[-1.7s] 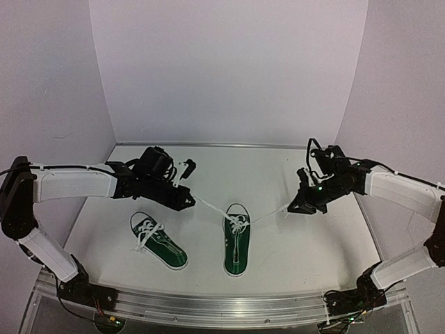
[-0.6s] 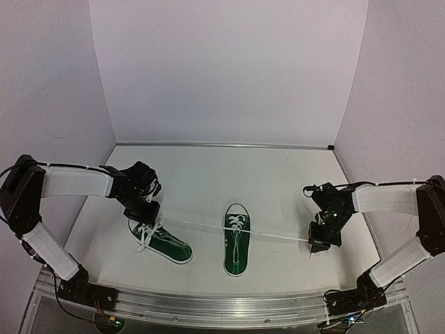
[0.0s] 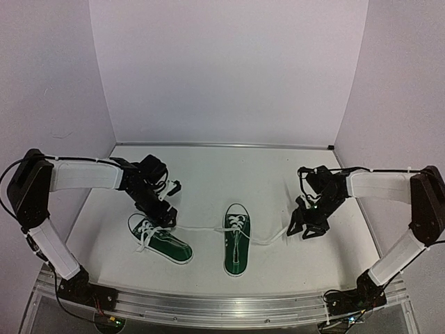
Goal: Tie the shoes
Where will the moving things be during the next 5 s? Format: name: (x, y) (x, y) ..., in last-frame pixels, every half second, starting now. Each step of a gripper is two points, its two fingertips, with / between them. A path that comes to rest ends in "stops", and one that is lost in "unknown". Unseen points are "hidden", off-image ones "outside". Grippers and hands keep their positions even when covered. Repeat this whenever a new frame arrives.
left gripper: (167, 228)/(175, 225) (184, 230)/(190, 227) (201, 232)/(206, 230) (213, 236)/(215, 234) (216, 231)/(218, 229) (237, 218)/(238, 216) (239, 218)/(240, 217) (240, 219)/(241, 217) (239, 221)/(240, 216) (237, 227)/(234, 213) (239, 226)/(238, 217)
right gripper: (287, 235)/(303, 238) (286, 212)/(305, 219) (285, 190)/(306, 200) (285, 184)/(306, 195) (283, 186)/(302, 197) (277, 199)/(285, 205) (263, 205)/(269, 210) (249, 212)/(253, 215) (242, 215)/(244, 217) stops

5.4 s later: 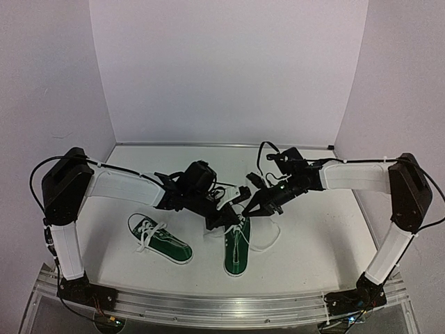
white shoelace: (243, 231) (243, 231) (243, 231) (238, 225) (228, 225) (224, 228) stops
left gripper: (239, 223)/(240, 222) (238, 224)/(239, 223) (237, 227)/(238, 225) (235, 230)/(235, 229) (236, 233)/(237, 232) (237, 233)/(238, 232) (234, 221)/(235, 219) (235, 222)/(235, 221) (235, 224)/(235, 223) (233, 226)/(234, 225) (207, 223)/(208, 221)
right gripper: (242, 214)/(243, 216) (269, 221)/(282, 225) (277, 235)/(289, 237) (255, 190)/(257, 192) (197, 186)/(198, 189) (236, 177)/(247, 184) (249, 210)/(257, 216) (243, 213)/(249, 218) (237, 215)/(241, 219) (232, 218)/(234, 220) (232, 218)/(234, 220)

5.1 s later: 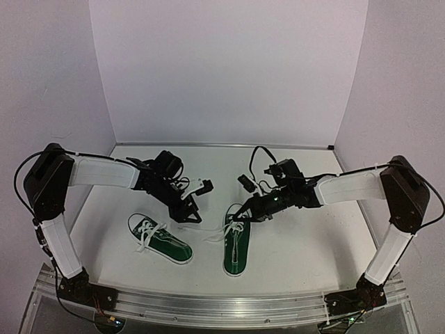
white shoelace: (224, 228) (224, 228) (224, 229) (226, 229) (229, 233) (236, 231) (242, 235) stops
left gripper: (200, 222)/(201, 220) (186, 232)/(188, 230) (182, 233)/(185, 232) (194, 236)/(196, 234) (215, 258)/(217, 256) (281, 237)/(282, 234) (285, 237)/(284, 233) (251, 224)/(251, 221) (211, 210)/(213, 208) (216, 211)/(217, 208) (222, 217)/(223, 215)
right gripper: (232, 219)/(234, 221) (233, 219)/(234, 221) (233, 219)/(234, 221) (232, 214)/(234, 216) (231, 214)/(233, 216) (230, 213)/(231, 215) (227, 214)/(228, 216) (220, 214)/(221, 216) (212, 214)/(213, 216) (218, 208)/(229, 212) (227, 213)/(235, 216)

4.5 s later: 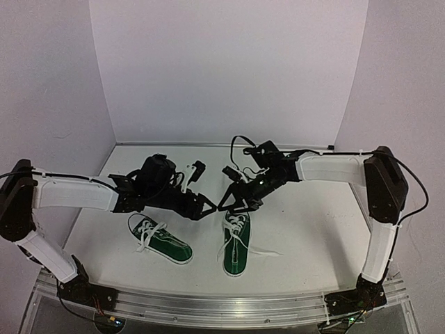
left gripper: (216, 210)/(216, 207) (222, 217)/(222, 214) (225, 223)/(226, 221) (222, 227)/(223, 225) (223, 225)/(224, 223) (226, 223)/(227, 220) (223, 225)/(225, 223) (221, 228)/(222, 226) (220, 226)/(221, 224) (229, 212)/(230, 208) (231, 214)/(231, 211)
right gripper: (218, 208)/(229, 212) (227, 212)/(235, 215) (233, 218)/(238, 220) (230, 224)/(234, 227) (232, 220)/(236, 222) (235, 220)/(238, 222) (234, 221)/(237, 223) stops

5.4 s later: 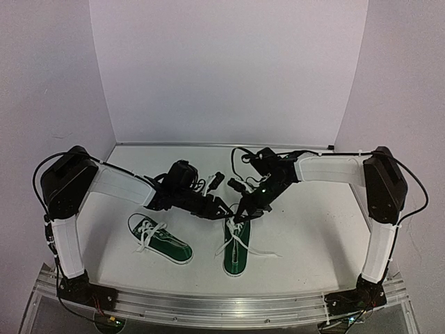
left gripper: (232, 216)/(233, 214) (233, 213)/(234, 210) (232, 214)/(235, 211) (229, 217)/(231, 215) (221, 223)/(222, 221) (216, 209)/(212, 202) (226, 218)/(222, 204) (229, 243)/(232, 233) (232, 243)/(234, 236) (234, 240)/(236, 237) (233, 237)/(234, 235)

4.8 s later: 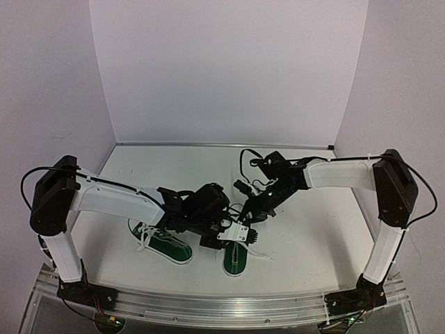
left gripper: (234, 239)/(236, 237) (231, 235)/(232, 233) (231, 232)/(232, 230) (235, 227)/(236, 225) (234, 223)/(235, 221) (232, 227)/(230, 221) (233, 228)/(230, 220) (235, 226)/(232, 219) (237, 225)/(234, 219) (238, 224)/(237, 220) (241, 226)/(240, 222)

